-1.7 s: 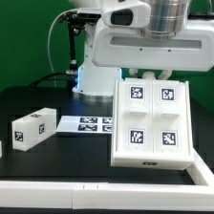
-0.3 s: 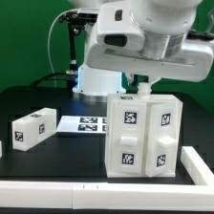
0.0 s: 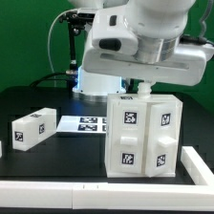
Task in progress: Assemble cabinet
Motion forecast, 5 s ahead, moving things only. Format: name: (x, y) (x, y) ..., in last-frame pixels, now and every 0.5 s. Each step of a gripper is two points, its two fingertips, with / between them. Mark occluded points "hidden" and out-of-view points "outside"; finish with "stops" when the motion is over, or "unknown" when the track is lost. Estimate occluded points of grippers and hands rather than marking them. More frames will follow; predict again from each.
white cabinet door with handle: (128, 138) (126, 142) (124, 147) (122, 146) stops
white cabinet door with handle: (162, 139) (171, 143) (179, 147) (179, 145) stops
gripper: (132, 91)/(138, 92) (133, 100)/(137, 101) (133, 103)/(134, 104) (126, 95)/(126, 95) (111, 84)/(112, 84) (69, 83)/(96, 87) (54, 84)/(93, 90) (24, 93)/(60, 97) (22, 95)/(58, 100) (11, 101)/(45, 110) (6, 106)/(38, 116)

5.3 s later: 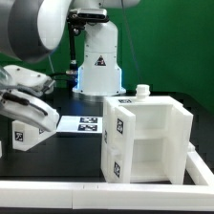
white cabinet top block: (34, 129) (34, 129) (36, 127) (41, 121) (42, 110) (51, 115) (57, 128) (55, 133) (55, 135) (55, 137) (54, 141)
gripper: (9, 114)/(40, 126) (12, 123)/(40, 135) (20, 127)/(31, 131) (29, 114)/(40, 118) (26, 108)/(38, 112) (35, 101)/(43, 102) (38, 118)/(42, 118) (35, 129)/(37, 128) (35, 135)/(35, 132) (34, 136)/(33, 131) (31, 126)/(29, 120)

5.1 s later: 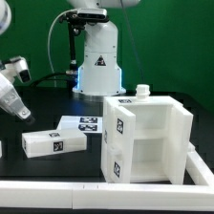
white cabinet top block: (54, 142) (54, 142) (54, 142) (54, 142) (54, 142) (54, 142) (54, 142) (55, 142) (55, 142) (56, 129) (86, 94)
gripper: (30, 122)/(27, 117) (27, 123)/(23, 118) (27, 114)/(34, 120) (31, 113)/(42, 125) (39, 115)/(45, 131) (46, 125)/(55, 140) (54, 128)/(63, 144) (45, 126)/(54, 141) (47, 132)/(56, 149) (50, 129)/(56, 140) (79, 87)/(88, 93)

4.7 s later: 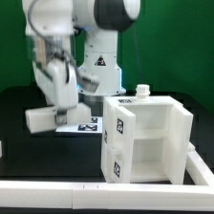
white cabinet top block: (58, 118) (105, 77) (102, 80) (127, 70) (137, 63) (140, 62) (154, 72) (146, 77) (144, 84) (144, 87) (147, 89)
gripper: (52, 112)/(59, 121) (96, 74)/(107, 81) (94, 75)/(105, 82) (122, 62)/(139, 70) (125, 57)/(146, 68) (127, 55)/(150, 66) (140, 66)/(165, 76) (132, 71)/(156, 81) (130, 79)/(155, 89) (131, 81)/(155, 91) (137, 84)/(151, 93)

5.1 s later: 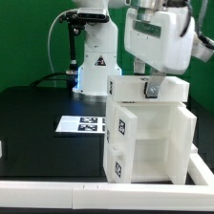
white cabinet body: (145, 138) (152, 141) (162, 142) (165, 143) (165, 143) (165, 143) (165, 143) (165, 143) (165, 143) (163, 143) (155, 144)
white cabinet top block: (148, 89) (153, 91) (163, 92) (168, 94) (168, 94) (168, 94) (168, 94) (168, 94) (168, 94) (167, 94) (160, 95)
white cabinet door with handle: (123, 146) (123, 147) (131, 148) (148, 149) (146, 150) (145, 150) (145, 150) (145, 150) (145, 150) (145, 151) (137, 152)
white cabinet door with handle: (182, 146) (185, 149) (186, 151) (195, 151) (195, 151) (195, 151) (195, 151) (195, 151) (195, 151) (193, 151) (180, 152)
gripper: (139, 84)/(149, 93) (153, 88)/(148, 93) (165, 89)/(152, 94) (172, 91)/(160, 96) (173, 70)/(182, 76) (154, 72)/(192, 75) (148, 73)/(199, 73) (149, 74)/(199, 73) (153, 79)/(188, 76) (152, 85)/(180, 81) (157, 83)/(174, 82)

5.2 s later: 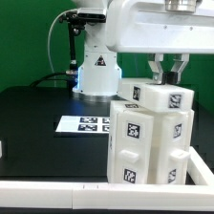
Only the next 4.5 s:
white cabinet body: (150, 144) (150, 144) (150, 144) (150, 144) (150, 144) (148, 144) (150, 144) (154, 145) (159, 146) (160, 146)
white cabinet top block: (156, 95) (155, 95) (155, 95) (155, 95) (154, 95) (148, 96) (152, 96) (157, 97) (161, 98) (163, 100)
white cabinet door with handle: (133, 152) (132, 152) (132, 152) (132, 152) (132, 152) (130, 152) (132, 152) (134, 152) (141, 154) (143, 154)
white cabinet door with handle: (173, 153) (172, 153) (172, 153) (172, 153) (172, 153) (171, 153) (173, 153) (174, 154) (179, 155) (180, 155)
gripper: (160, 83)/(172, 83) (161, 78)/(161, 78) (140, 75)/(156, 75) (129, 80)/(175, 80) (124, 88)/(174, 89) (131, 87)/(167, 91) (141, 86)/(164, 93) (149, 87)/(162, 94) (167, 90)/(157, 94) (163, 80)/(175, 86)

